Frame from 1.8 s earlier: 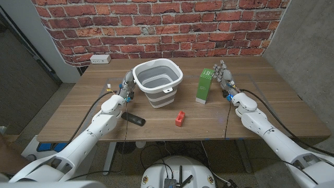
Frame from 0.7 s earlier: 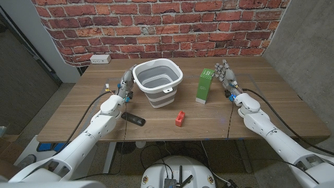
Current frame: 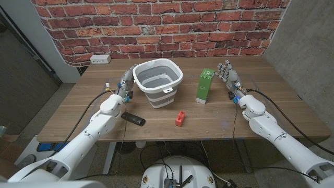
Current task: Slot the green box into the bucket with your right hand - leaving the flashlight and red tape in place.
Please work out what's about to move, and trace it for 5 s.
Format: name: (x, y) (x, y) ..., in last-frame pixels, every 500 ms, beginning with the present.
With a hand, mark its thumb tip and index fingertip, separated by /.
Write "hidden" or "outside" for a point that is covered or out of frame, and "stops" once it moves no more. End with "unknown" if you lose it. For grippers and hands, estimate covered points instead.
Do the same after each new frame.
left robot hand: (135, 73)/(136, 65) (133, 73)/(134, 65) (132, 72)/(131, 65) (132, 72)/(131, 65) (131, 71)/(131, 65) (131, 71)/(130, 64) (131, 73)/(129, 65) stops
right robot hand: (219, 64)/(226, 60) (221, 65)/(228, 61) (223, 66)/(229, 63) (221, 70)/(229, 65) (218, 75)/(227, 67) (216, 79)/(225, 69) (213, 82)/(223, 71) (210, 85)/(220, 73) (208, 88)/(218, 74) (206, 89)/(215, 74) (203, 88)/(213, 74)

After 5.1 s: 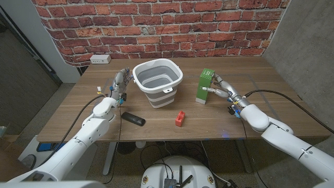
green box: (205, 86) (205, 86) (205, 86) (205, 86) (204, 87) (206, 86) (208, 83) (210, 79) (212, 75) (215, 68) (216, 60)
right robot hand: (202, 88)/(213, 74) (201, 89)/(212, 75) (200, 89)/(212, 75) (200, 89)/(211, 75) (200, 88)/(211, 75) (201, 87)/(213, 74) (203, 83)/(215, 71) (206, 79)/(218, 66) (209, 74)/(221, 61) (211, 67)/(224, 54) (212, 58)/(226, 45)

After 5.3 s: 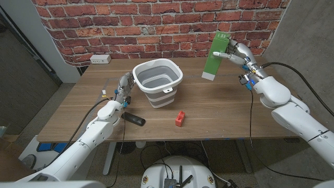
green box: (216, 55) (213, 46) (206, 36) (196, 29) (184, 28) (175, 31) (169, 39) (164, 48) (159, 54) (155, 60) (153, 65)
right robot hand: (213, 53)/(227, 40) (210, 43)/(224, 30) (204, 32)/(217, 19) (193, 23)/(206, 10) (181, 23)/(193, 9) (172, 26)/(181, 13) (166, 36)/(173, 20) (160, 44)/(167, 28) (154, 51)/(161, 35) (150, 57)/(156, 40) (148, 63)/(154, 47)

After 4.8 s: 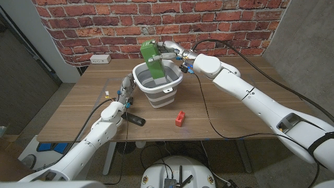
green box: (154, 63) (152, 69) (152, 73) (151, 75) (152, 75) (151, 78) (151, 81) stops
right robot hand: (148, 61)/(154, 44) (147, 68)/(152, 51) (146, 72)/(151, 54) (146, 74)/(151, 57) (148, 74)/(151, 57) (148, 72)/(149, 56) (148, 70)/(148, 55) (149, 68)/(147, 53) (153, 61)/(152, 49) (157, 55)/(157, 44) (166, 48)/(166, 40)

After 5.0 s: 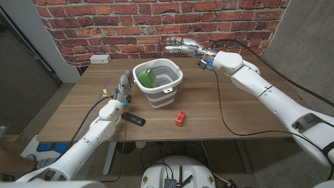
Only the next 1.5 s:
right robot hand: (166, 48)/(166, 40) (173, 44)/(174, 38) (182, 44)/(182, 39) (190, 44)/(191, 40)

